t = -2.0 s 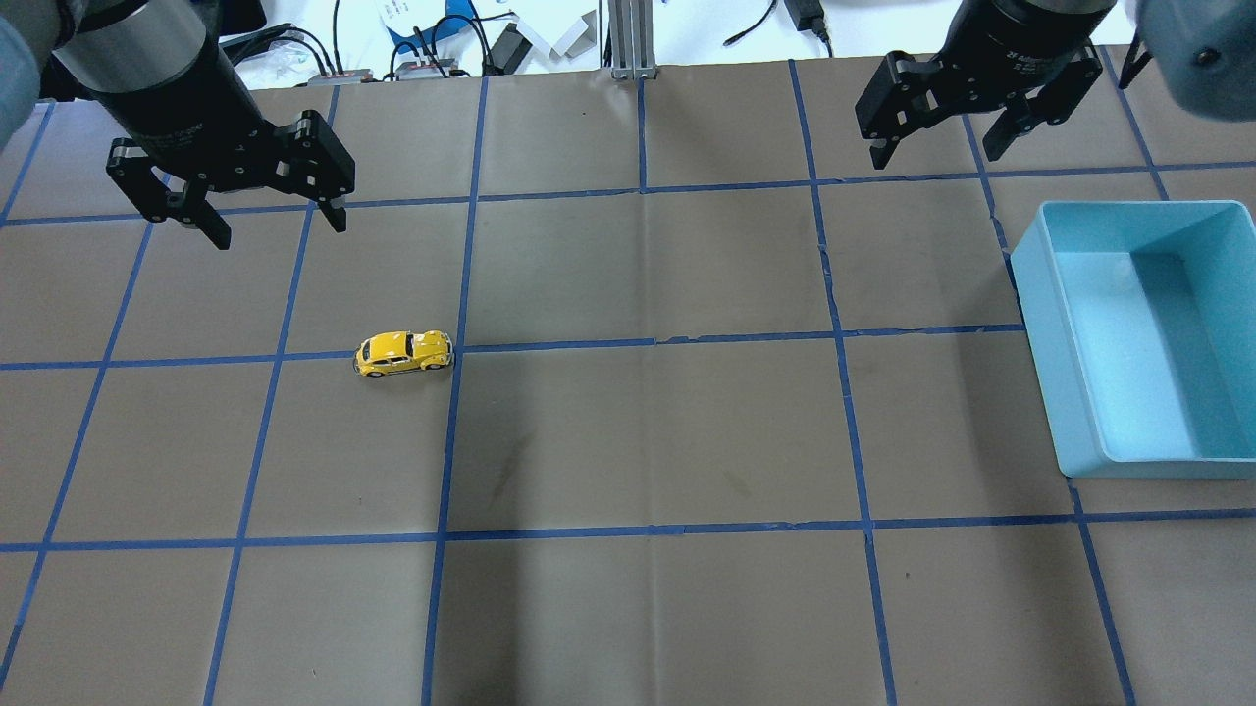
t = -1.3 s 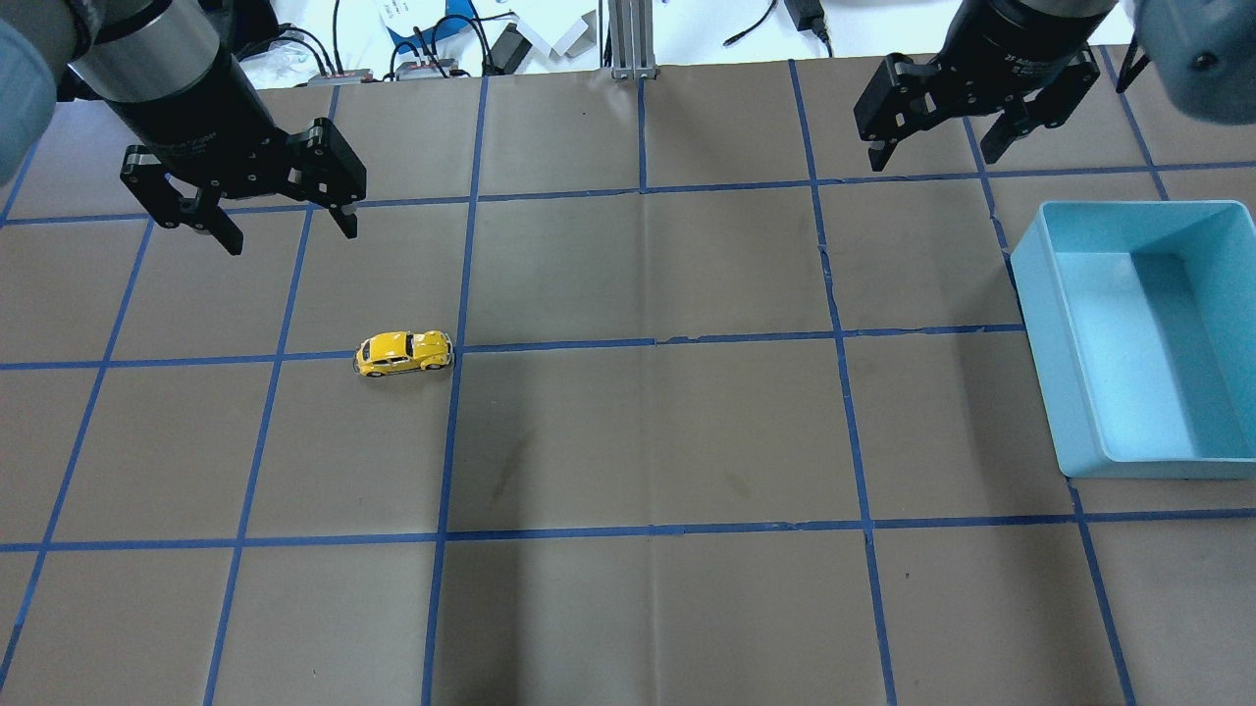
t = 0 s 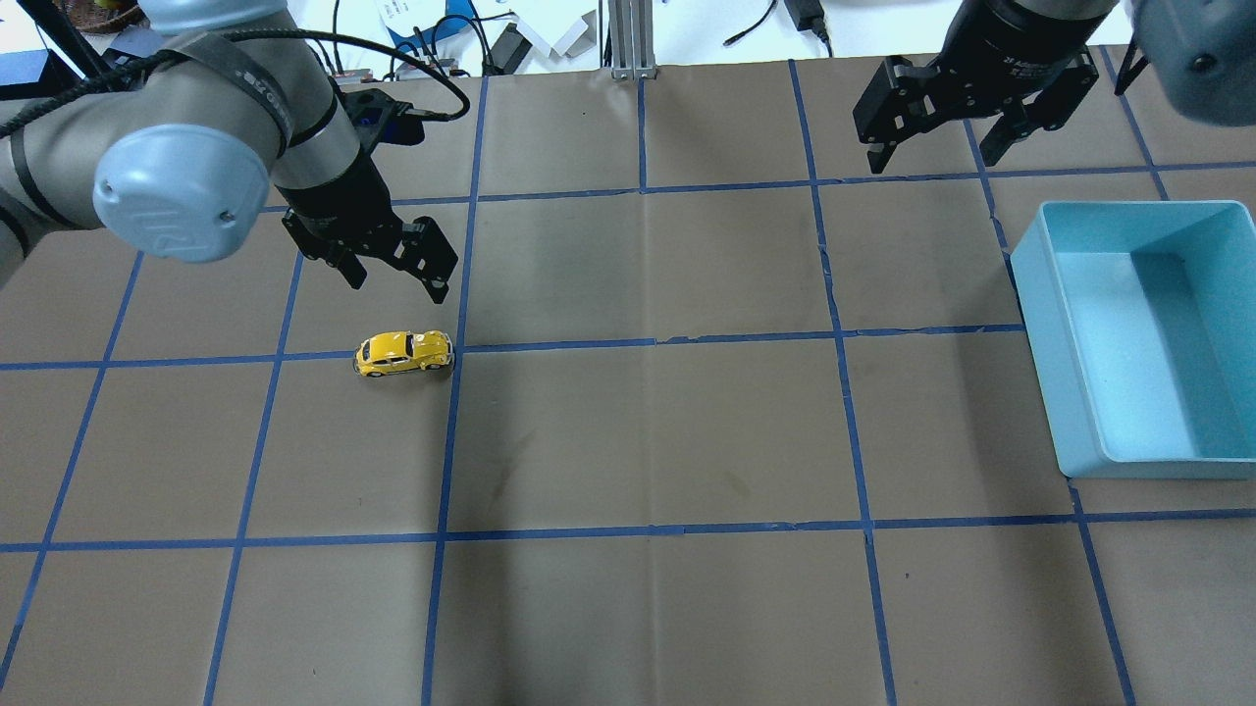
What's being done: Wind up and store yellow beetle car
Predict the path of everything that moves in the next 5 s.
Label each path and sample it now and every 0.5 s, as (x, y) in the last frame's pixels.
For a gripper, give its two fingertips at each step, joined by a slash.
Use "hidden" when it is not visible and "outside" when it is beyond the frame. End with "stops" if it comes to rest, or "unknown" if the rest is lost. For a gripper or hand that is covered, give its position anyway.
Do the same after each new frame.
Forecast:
yellow beetle toy car: (404, 353) (404, 353) (404, 353) (404, 353) (404, 353) (404, 353) (404, 353) (404, 353) (414, 353) (430, 351) (427, 351)
robot's left gripper: (376, 252)/(448, 263) (414, 281)/(465, 318) (431, 283)/(449, 342) (423, 283)/(416, 344) (421, 285)/(413, 343) (413, 288)/(409, 343) (417, 297)/(414, 346) (418, 310)/(417, 337) (438, 309)/(435, 337) stops

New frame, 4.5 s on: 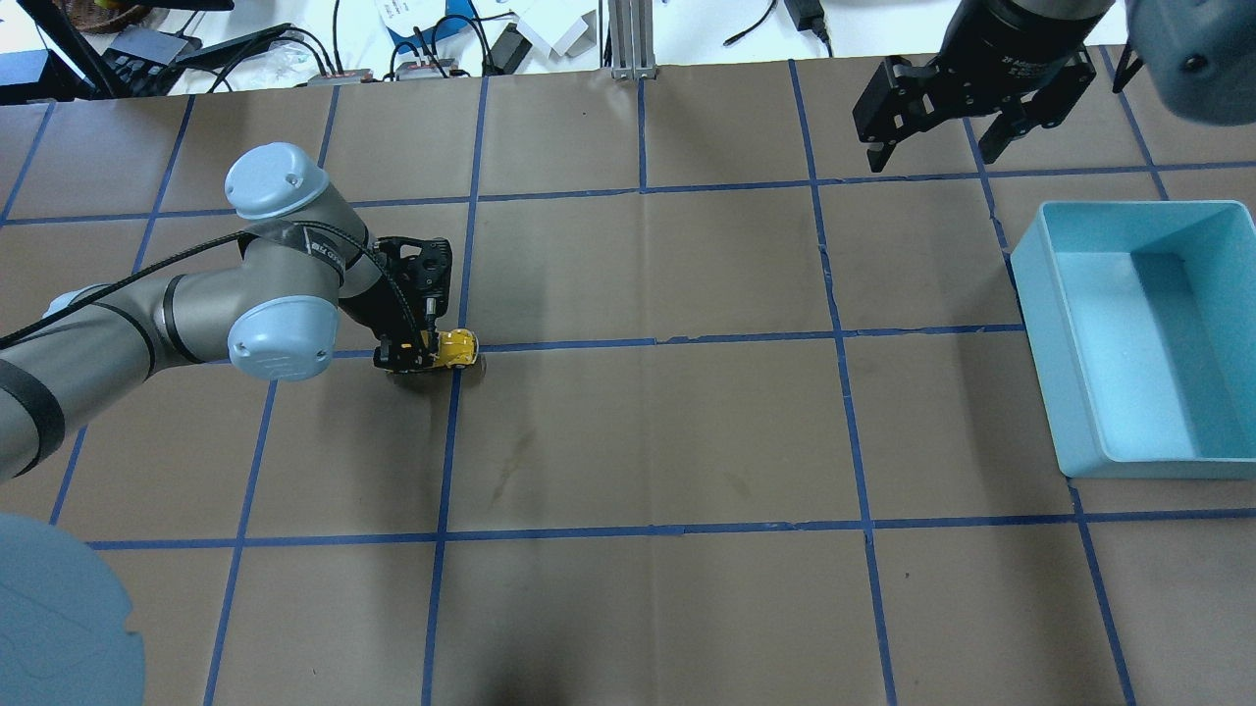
yellow beetle toy car: (430, 351) (427, 351) (422, 351) (417, 352) (411, 353) (388, 353) (376, 353) (367, 354) (358, 356) (349, 357) (341, 358)
robot's left gripper: (445, 309)/(441, 337) (443, 307)/(438, 335) (438, 307)/(434, 335) (432, 311)/(427, 339) (427, 310)/(421, 337) (406, 310)/(402, 338) (392, 309)/(388, 336) (383, 310)/(378, 338) (372, 311)/(367, 339) (368, 312)/(362, 340) (361, 313)/(354, 341)

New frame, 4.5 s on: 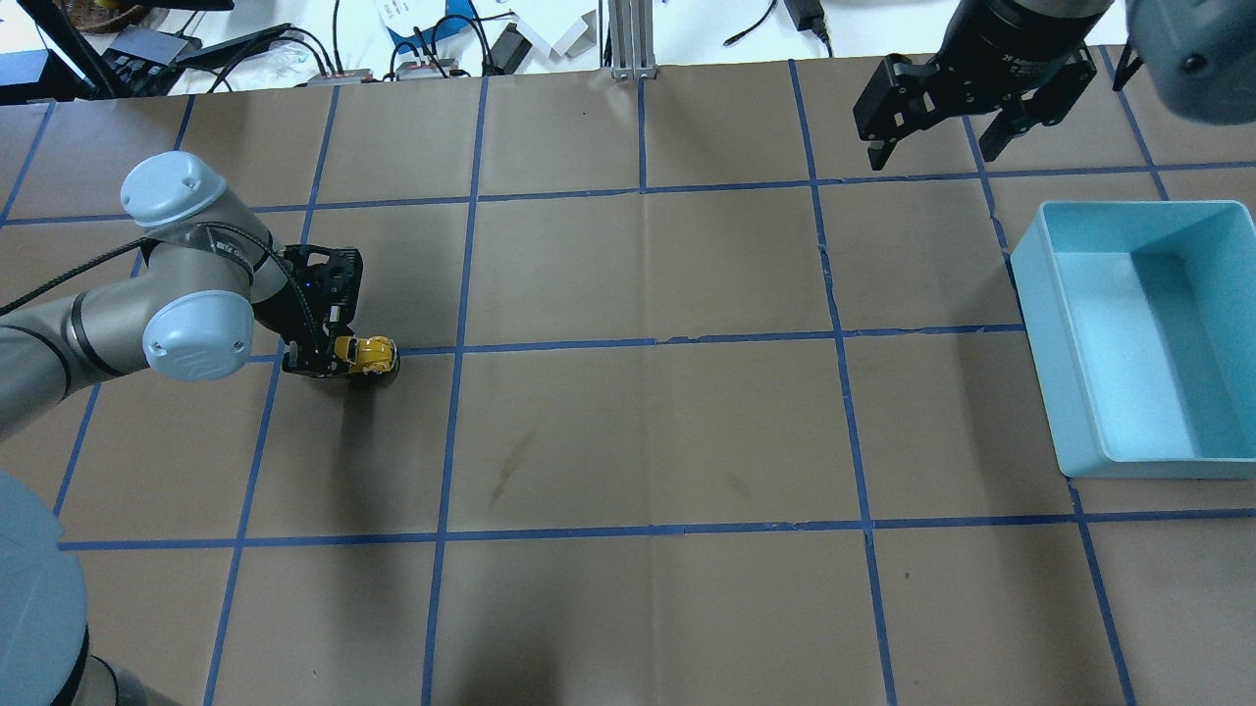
yellow beetle toy car: (349, 357) (341, 358) (332, 358) (326, 360) (321, 361) (314, 363) (308, 366) (301, 367) (296, 369) stops
robot's left gripper: (368, 312)/(362, 340) (361, 313)/(354, 341) (350, 314)/(344, 341) (344, 315)/(338, 343) (340, 316)/(333, 344) (336, 320)/(329, 348) (329, 323)/(321, 350) (323, 324)/(316, 351) (316, 325)/(309, 352) stops
robot's right gripper: (879, 156)/(981, 152) (880, 156)/(982, 152) (880, 156)/(982, 152) (881, 156)/(983, 151) (881, 155)/(983, 151) (879, 156)/(981, 152) (867, 154)/(970, 155) (842, 154)/(946, 159) stops

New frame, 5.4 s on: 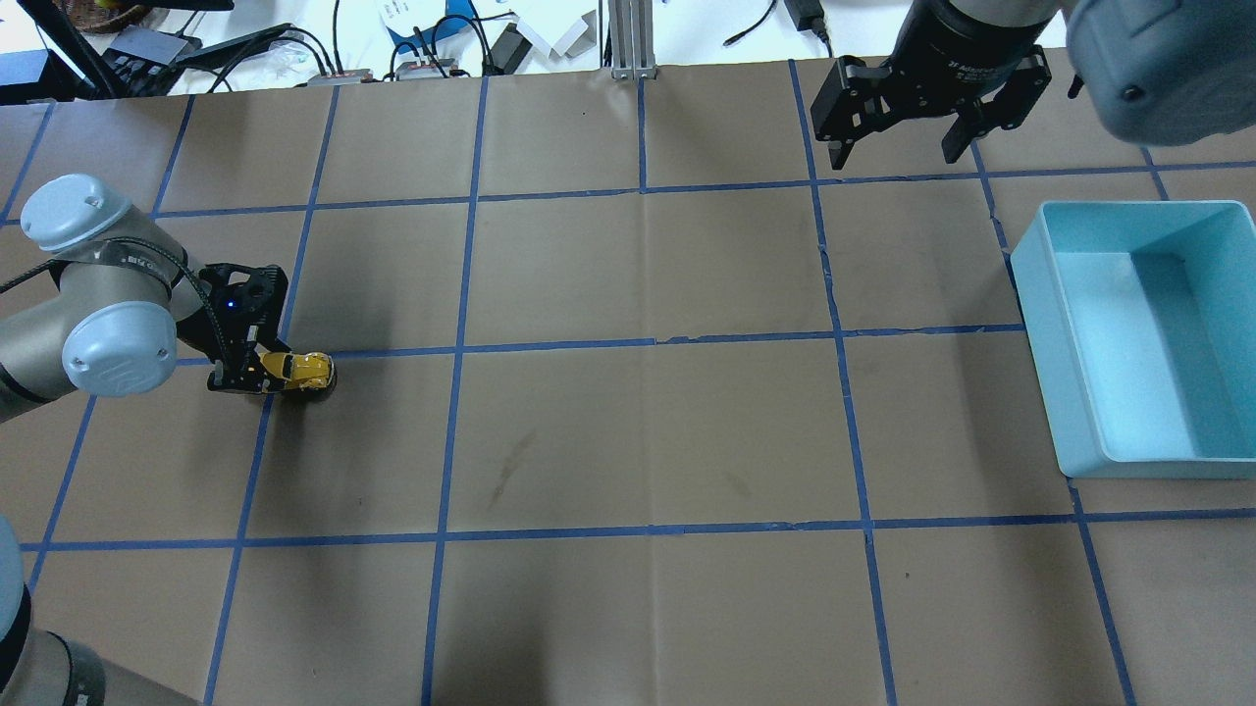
yellow beetle toy car: (285, 371) (395, 363) (506, 355) (617, 348) (737, 337) (858, 326) (970, 316) stops
robot's left gripper: (308, 327)/(300, 354) (305, 309)/(290, 364) (303, 305)/(288, 362) (301, 300)/(286, 357) (293, 290)/(281, 348) (294, 253)/(297, 310) (298, 199)/(317, 255) (283, 167)/(315, 223) (321, 169)/(367, 227) (307, 186)/(378, 231) (277, 198)/(371, 220)
robot's right gripper: (843, 155)/(945, 152) (856, 156)/(960, 151) (856, 157)/(960, 151) (855, 160)/(958, 154) (855, 161)/(958, 154) (855, 163)/(958, 157) (860, 184)/(965, 174) (854, 188)/(956, 178) (852, 195)/(952, 183) (856, 238)/(935, 203) (914, 287)/(969, 239)

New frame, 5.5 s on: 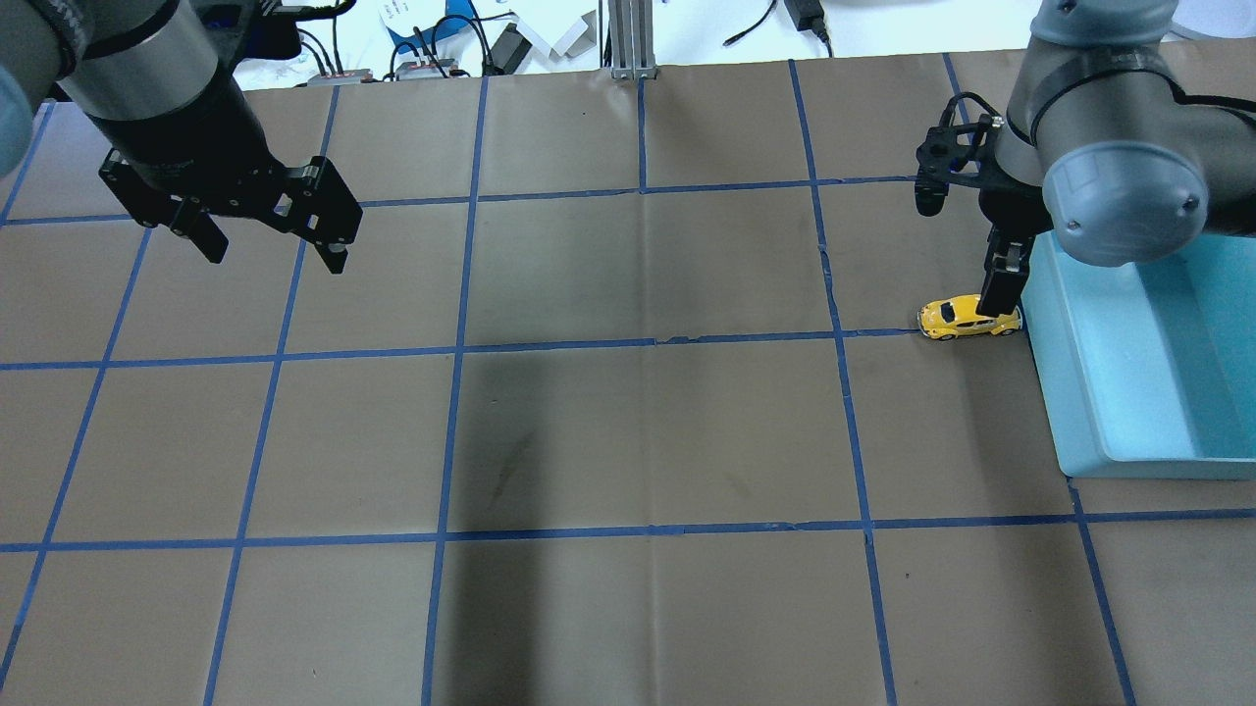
yellow beetle toy car: (970, 316) (970, 316) (970, 316) (970, 316) (968, 314) (969, 308) (975, 254) (1040, 205) (1134, 259) (1155, 329) (1150, 356)
robot's left gripper: (254, 217)/(355, 229) (272, 227)/(372, 227) (268, 200)/(367, 192) (270, 198)/(369, 190) (272, 203)/(371, 195) (274, 207)/(372, 199) (273, 210)/(372, 202) (270, 212)/(370, 205) (282, 219)/(381, 211) (263, 199)/(362, 191) (260, 204)/(359, 196)
robot's right gripper: (978, 309)/(999, 245) (993, 297)/(986, 231) (979, 297)/(960, 237) (985, 330)/(968, 271) (981, 338)/(969, 284) (981, 320)/(976, 290) (977, 275)/(978, 245) (1026, 192)/(1032, 160) (1148, 248)/(1172, 226) (1151, 328)/(1187, 321) (1144, 357)/(1183, 355)

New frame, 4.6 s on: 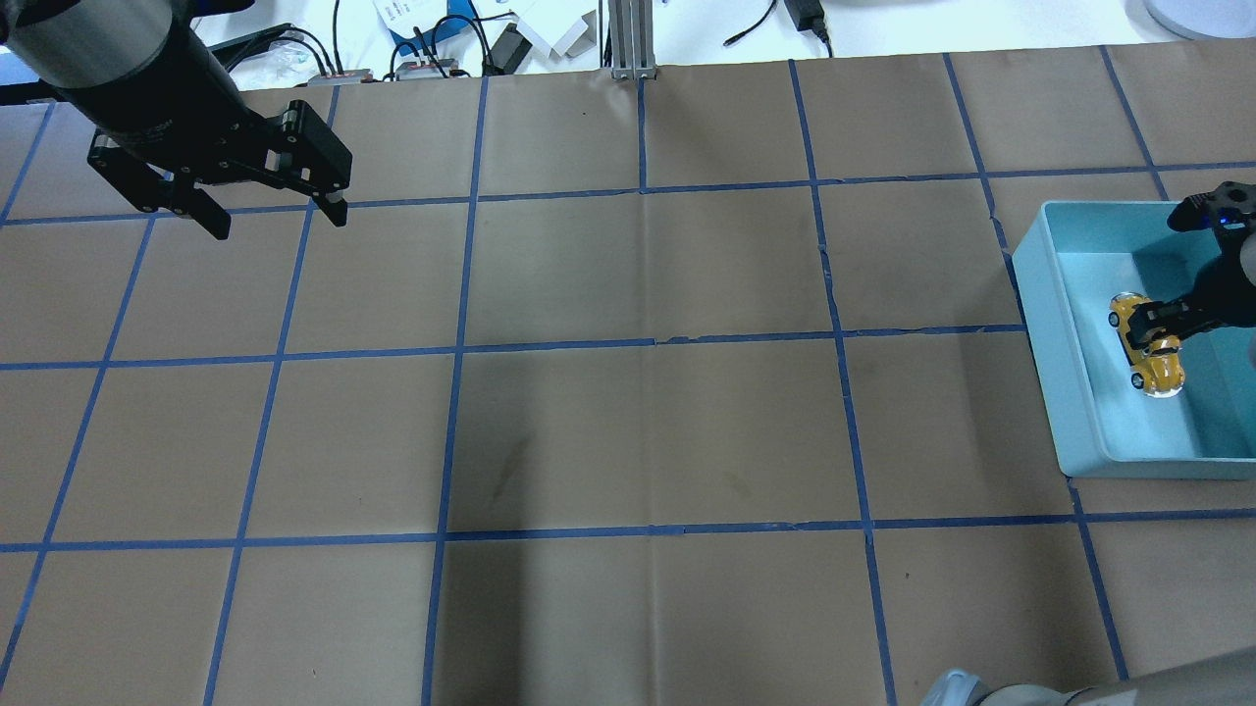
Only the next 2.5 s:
robot's left gripper: (259, 197)/(358, 189) (262, 208)/(360, 199) (263, 209)/(361, 200) (264, 203)/(362, 194) (282, 204)/(376, 195) (294, 211)/(387, 203)
robot's right gripper: (1142, 339)/(1178, 333) (1145, 360)/(1183, 359) (1143, 340)/(1212, 339) (1182, 270)/outside (1112, 159)/(1217, 153) (898, 162)/(1002, 154)

